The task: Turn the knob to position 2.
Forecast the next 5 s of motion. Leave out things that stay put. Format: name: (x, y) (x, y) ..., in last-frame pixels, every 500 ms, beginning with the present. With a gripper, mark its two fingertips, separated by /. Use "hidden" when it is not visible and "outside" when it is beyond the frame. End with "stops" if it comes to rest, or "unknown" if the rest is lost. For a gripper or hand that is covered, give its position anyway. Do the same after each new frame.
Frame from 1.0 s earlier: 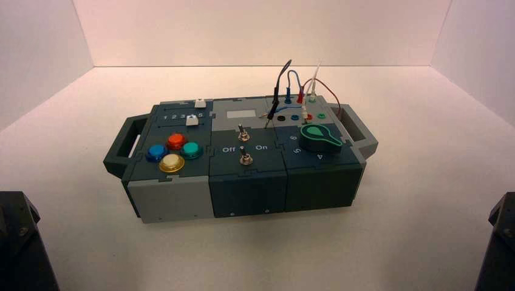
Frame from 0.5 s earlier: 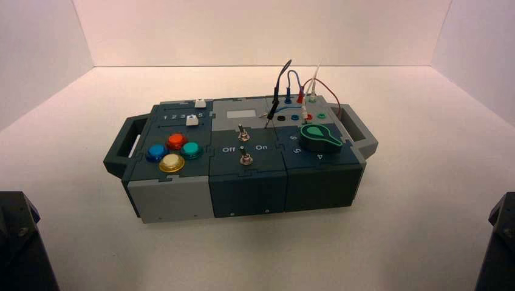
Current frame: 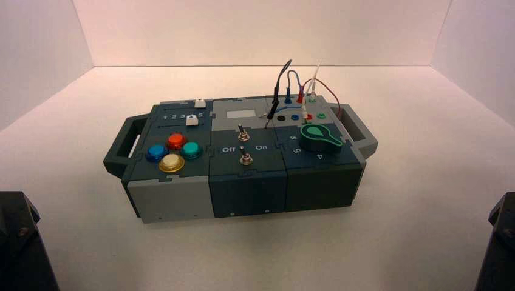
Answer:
left gripper: outside outside (188, 19)/(192, 17) (199, 33)/(204, 30) (218, 55)/(224, 52) (226, 63)/(231, 60) (229, 66)/(235, 63) (229, 70)/(235, 67) (228, 72)/(234, 69) (226, 76)/(231, 72) (224, 77)/(230, 74)
right gripper: outside (416, 13)/(419, 18) (402, 31)/(406, 37) (385, 64)/(389, 70) (372, 99)/(376, 104) (347, 121)/(352, 126) (334, 139)/(339, 143) (331, 150)/(336, 154) (329, 153)/(334, 157) (327, 153)/(332, 156) (326, 148)/(331, 152)

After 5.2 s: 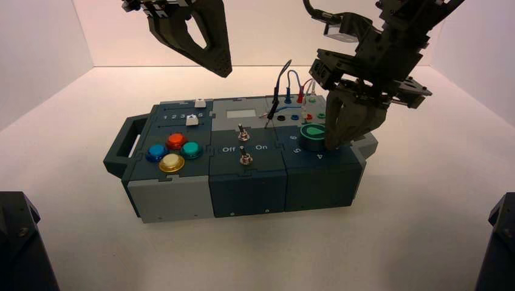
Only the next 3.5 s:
right gripper: (326, 146)/(331, 150) (331, 145)/(336, 148) (336, 143)/(341, 146) (338, 138)/(343, 140) (336, 136)/(341, 138) (333, 133)/(338, 136) (344, 136)/(348, 139) (355, 140)/(360, 143)

